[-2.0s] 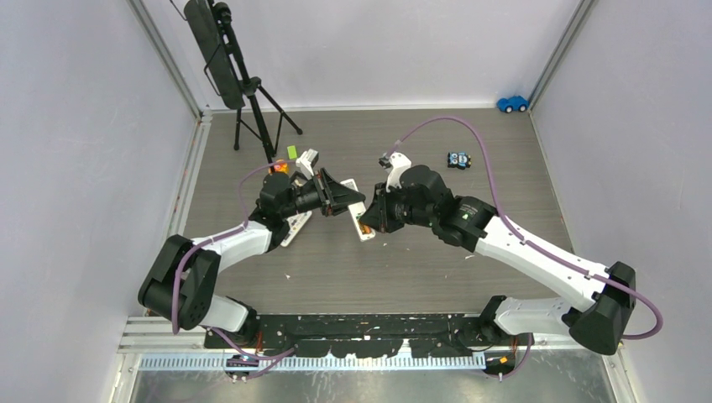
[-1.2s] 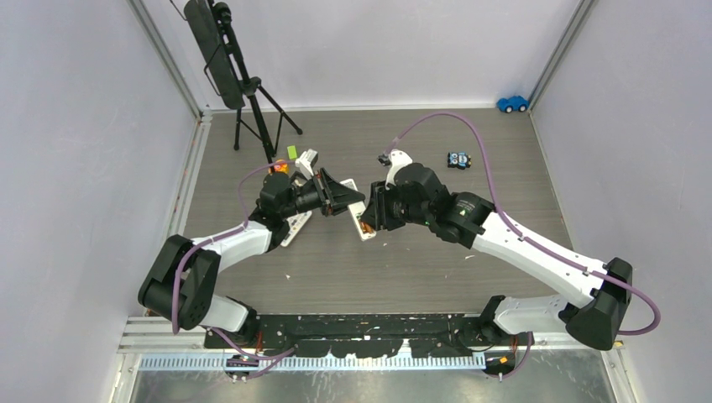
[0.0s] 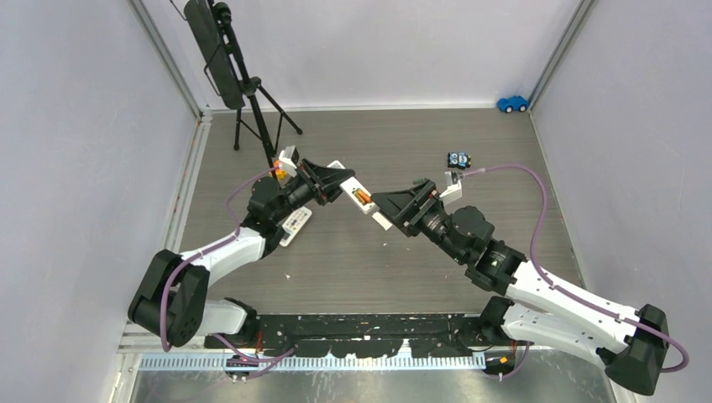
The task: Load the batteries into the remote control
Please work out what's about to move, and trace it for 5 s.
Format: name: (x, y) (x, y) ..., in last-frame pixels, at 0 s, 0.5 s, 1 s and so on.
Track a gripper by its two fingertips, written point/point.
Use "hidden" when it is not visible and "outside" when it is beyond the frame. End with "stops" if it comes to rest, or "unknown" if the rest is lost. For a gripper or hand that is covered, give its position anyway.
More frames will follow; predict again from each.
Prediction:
robot's left gripper: (354, 176)/(353, 171) (356, 177)/(355, 172) (360, 179)/(359, 175) (363, 182)/(362, 177) (363, 182)/(362, 178) (363, 182)/(362, 177) (363, 181)/(362, 177) (364, 181)/(363, 177) (366, 184)/(365, 180) stops
robot's right gripper: (372, 196)/(381, 207) (371, 195)/(376, 203) (369, 194)/(371, 198) (370, 190)/(376, 201) (371, 197)/(378, 208) (362, 203)/(367, 211) (360, 200)/(361, 204) (366, 193)/(369, 205) (370, 207)/(373, 211) (366, 208)/(374, 214) (356, 209)/(362, 215)

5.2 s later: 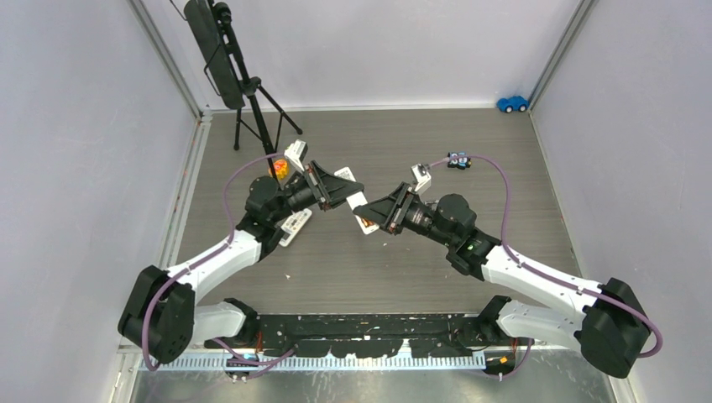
white remote with orange batteries: (357, 200) (356, 206) (351, 210) (344, 214) (348, 232) (350, 245) (348, 249) stops
robot's left gripper: (363, 188)/(363, 185) (351, 189)/(351, 183) (350, 203)/(349, 202) (338, 201)/(339, 199) (337, 229)/(340, 227) (345, 234)/(350, 230) (324, 247)/(341, 236) (314, 248)/(326, 242) (359, 243)/(360, 242) (366, 253)/(367, 253) (365, 252)/(366, 252)
robot's right gripper: (355, 210)/(357, 213) (355, 216)/(357, 217) (351, 226)/(354, 226) (369, 214)/(383, 214) (380, 223)/(402, 218) (380, 229)/(398, 220) (381, 233)/(397, 223) (383, 230)/(395, 222) stops

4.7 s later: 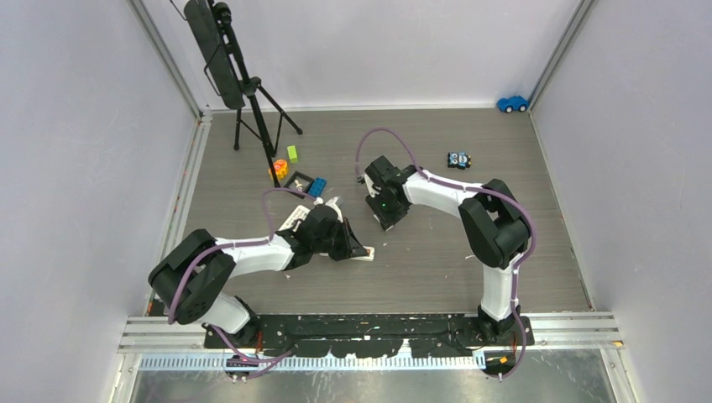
white battery cover: (383, 222) (383, 222) (383, 222) (369, 227) (288, 257) (249, 264) (249, 264) (252, 263) (260, 261) hidden (289, 263)
robot's left gripper: (366, 252)/(366, 251) (365, 251)/(365, 251) (369, 239)/(375, 238) (363, 228)/(374, 224) (355, 223)/(367, 218) (307, 226)/(327, 218) (240, 260)/(261, 245) (245, 269)/(258, 258) (258, 263)/(262, 259) (292, 268)/(300, 262) (270, 263)/(290, 253)
robot's right gripper: (387, 227)/(392, 223) (390, 231)/(395, 227) (391, 234)/(396, 230) (392, 233)/(397, 229) (381, 236)/(383, 234) (367, 235)/(376, 231) stops

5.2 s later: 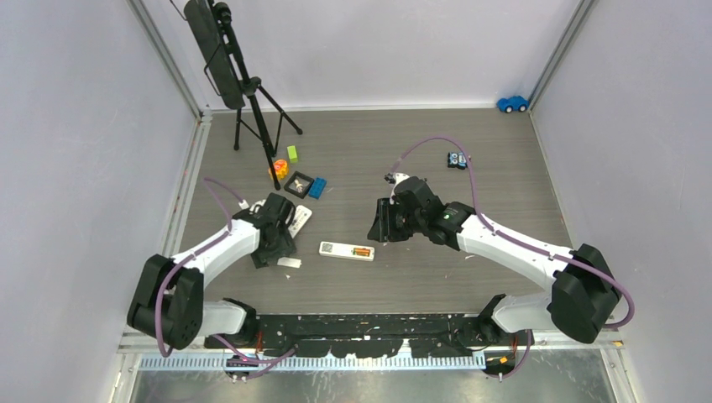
white battery cover: (289, 263) (309, 265) (321, 265) (325, 265) hidden hidden (336, 272) hidden hidden hidden (339, 271)
robot's left gripper: (268, 263)/(288, 254) (296, 263)/(302, 260) (304, 267)/(324, 260) (267, 242)/(288, 230) (261, 234)/(281, 221) (263, 232)/(282, 220) (266, 231)/(285, 219) (269, 230)/(288, 219) (271, 230)/(290, 219) stops
robot's right gripper: (369, 237)/(378, 236) (369, 246)/(373, 245) (350, 256)/(356, 255) (316, 264)/(335, 266) (319, 260)/(338, 263) (320, 258)/(342, 262) (336, 269)/(352, 271) (344, 282)/(360, 281) (344, 280)/(358, 273) stops

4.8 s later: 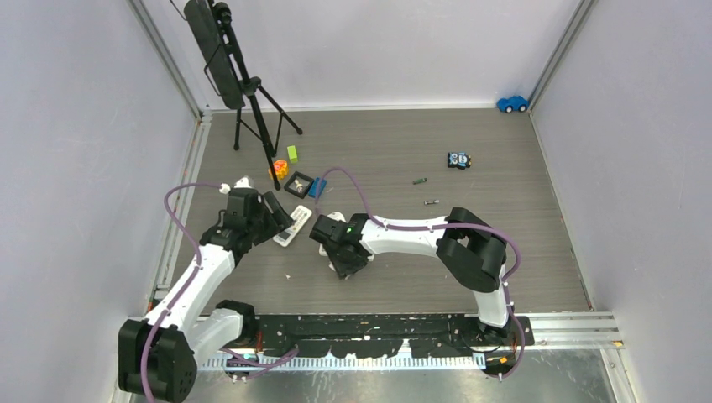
white battery cover: (339, 271) hidden hidden (325, 269) (316, 269) hidden hidden hidden hidden (363, 233) (360, 246)
robot's left gripper: (273, 230)/(291, 219) (279, 240)/(297, 230) (290, 257)/(305, 248) (305, 269)/(318, 258) (310, 271)/(319, 262) (316, 265)/(316, 265) (311, 254)/(311, 253) (308, 254)/(308, 254) (307, 257)/(310, 252) (301, 248)/(318, 229) (314, 251)/(325, 243)
robot's right gripper: (344, 276)/(353, 271) (342, 281)/(351, 275) (342, 282)/(350, 277) (333, 280)/(340, 275) (323, 280)/(330, 276) (309, 281)/(326, 273) (310, 281)/(320, 267) (310, 263)/(318, 250) (310, 258)/(310, 258) (363, 231)/(363, 231) (361, 246)/(361, 246)

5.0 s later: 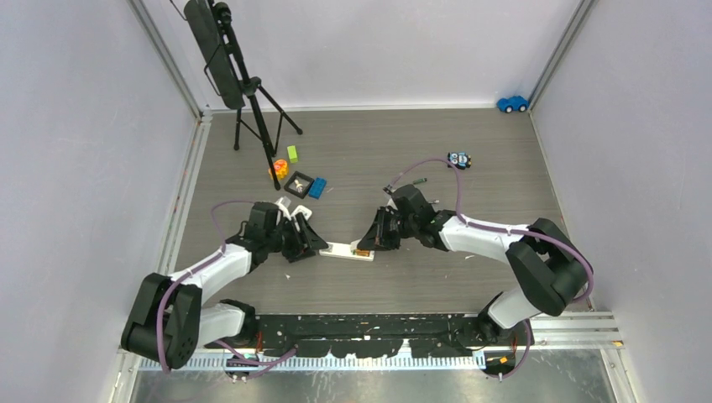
robot's right gripper: (360, 246)/(360, 246) (362, 252)/(362, 252) (362, 252)/(362, 252) (364, 254)/(366, 255) (362, 252)/(372, 257) (367, 255)/(378, 260) (368, 250)/(378, 254) (371, 253)/(377, 255) stops

